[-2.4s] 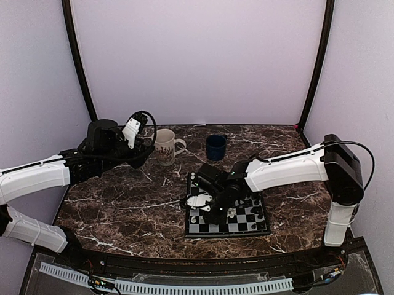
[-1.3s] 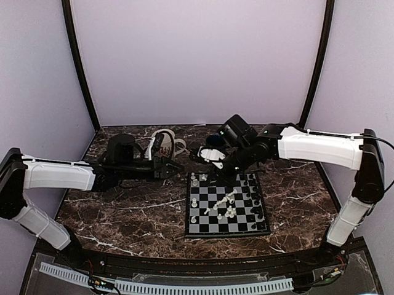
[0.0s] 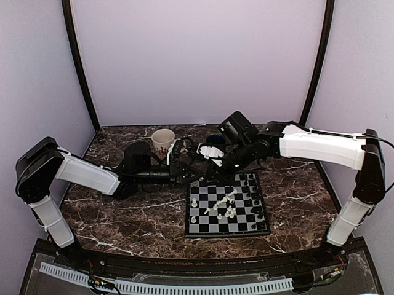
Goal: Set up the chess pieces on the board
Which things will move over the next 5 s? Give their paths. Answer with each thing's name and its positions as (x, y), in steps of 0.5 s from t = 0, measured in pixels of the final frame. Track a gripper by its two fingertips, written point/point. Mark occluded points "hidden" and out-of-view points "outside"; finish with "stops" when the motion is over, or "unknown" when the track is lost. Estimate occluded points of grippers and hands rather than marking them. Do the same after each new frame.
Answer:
white rook: (204, 179) (202, 178) hidden hidden hidden hidden hidden (195, 228) stops
left gripper: (203, 173)/(199, 179) (201, 174)/(199, 177) (199, 197)/(195, 199) (193, 222)/(190, 223) (193, 228)/(189, 229) (194, 230)/(190, 231) (195, 229)/(190, 231) (200, 225)/(193, 228) (222, 214)/(216, 218) stops
right gripper: (204, 178)/(206, 182) (208, 177)/(211, 183) (233, 176)/(238, 181) (238, 176)/(243, 181) (237, 176)/(242, 181) (236, 177)/(241, 182) (236, 177)/(241, 182) (237, 177)/(242, 182) (243, 172)/(248, 177) (247, 168)/(252, 172) (247, 168)/(252, 173)

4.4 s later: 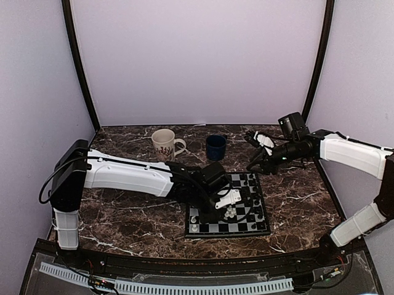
left gripper: (222, 217)/(216, 221) (221, 218)/(217, 220) (220, 214)/(216, 217) (213, 203)/(210, 205) (208, 193)/(204, 195) (205, 186)/(201, 188) (205, 187)/(201, 188) (205, 187)/(201, 189) (206, 187)/(201, 189) (207, 183)/(202, 186) (206, 190)/(201, 193)

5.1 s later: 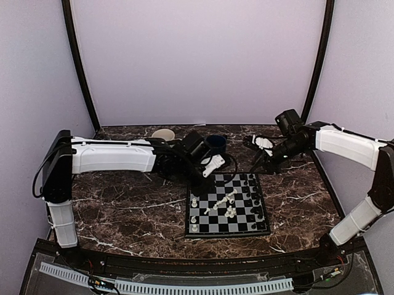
white bishop: (232, 193) (232, 193) (232, 193) (232, 193) (230, 187) (227, 176) (224, 165) (220, 166) (218, 167) (216, 169) (211, 170)
left gripper: (206, 192)/(201, 195) (197, 184)/(193, 188) (190, 178)/(186, 182) (190, 178)/(186, 182) (197, 169)/(193, 174) (206, 165)/(203, 170) (215, 162)/(212, 167) (220, 164)/(218, 170) (218, 165)/(216, 169) (216, 166)/(214, 170) (210, 168)/(208, 171)
right gripper: (251, 170)/(255, 173) (246, 179)/(250, 182) (241, 186)/(245, 190) (234, 190)/(238, 193) (232, 184)/(235, 188) (228, 175)/(231, 179) (224, 164)/(226, 168) (221, 164)/(224, 169) (219, 165)/(222, 171) (222, 165)/(225, 171) (229, 166)/(233, 172)

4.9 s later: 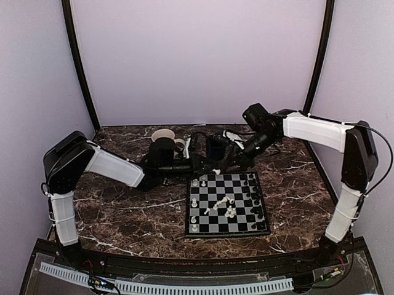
white bishop: (215, 171) (197, 168) (194, 186) stops
left gripper: (214, 168)/(212, 171) (198, 166)/(195, 169) (196, 184)/(192, 186) (197, 185)/(193, 187) (197, 185)/(193, 187) (199, 185)/(192, 188) (197, 173)/(191, 176) (186, 142)/(181, 148) (179, 138)/(174, 146) stops
right gripper: (224, 165)/(227, 171) (243, 170)/(247, 175) (242, 171)/(246, 175) (241, 171)/(246, 176) (240, 173)/(245, 177) (240, 171)/(245, 175) (240, 159)/(243, 163) (233, 158)/(236, 161) (223, 193)/(228, 196) (224, 198)/(229, 202) (223, 200)/(227, 204)

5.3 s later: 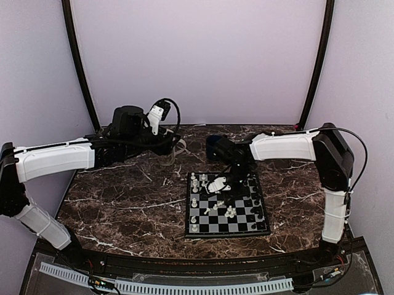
white queen: (223, 202) (222, 178) (216, 161) (209, 156) (204, 157) (201, 159) (204, 160) (199, 177) (196, 188) stops
left gripper: (180, 138)/(175, 146) (182, 138)/(177, 145) (192, 145)/(189, 150) (200, 153)/(198, 158) (201, 155)/(199, 161) (202, 157)/(199, 161) (204, 158)/(202, 162) (200, 175)/(197, 178) (198, 185)/(194, 188) (201, 184)/(197, 187) (200, 187)/(196, 189)
right gripper: (223, 200)/(227, 204) (223, 177)/(225, 181) (217, 160)/(220, 163) (210, 155)/(213, 159) (206, 157)/(208, 162) (205, 159)/(207, 164) (223, 159)/(225, 164) (240, 163)/(243, 167) (245, 166)/(248, 171) stops

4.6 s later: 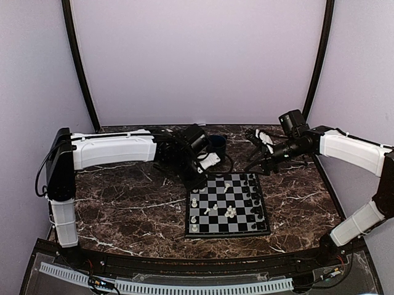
white queen: (201, 187) (198, 190) (196, 193) (195, 196) stops
left gripper: (202, 185)/(198, 187) (199, 188)/(196, 190) (197, 191)/(194, 193) (197, 194)/(193, 196) (197, 194)/(191, 197) (190, 172)/(184, 176) (177, 154)/(171, 160) (180, 152)/(173, 158) stops
right gripper: (244, 168)/(248, 173) (244, 169)/(248, 173) (244, 169)/(248, 173) (244, 170)/(248, 174) (244, 166)/(248, 170) (239, 165)/(244, 168) (231, 187)/(236, 190) (227, 187)/(233, 191) (227, 188)/(233, 191) (228, 189)/(233, 192) (230, 190)/(234, 193)

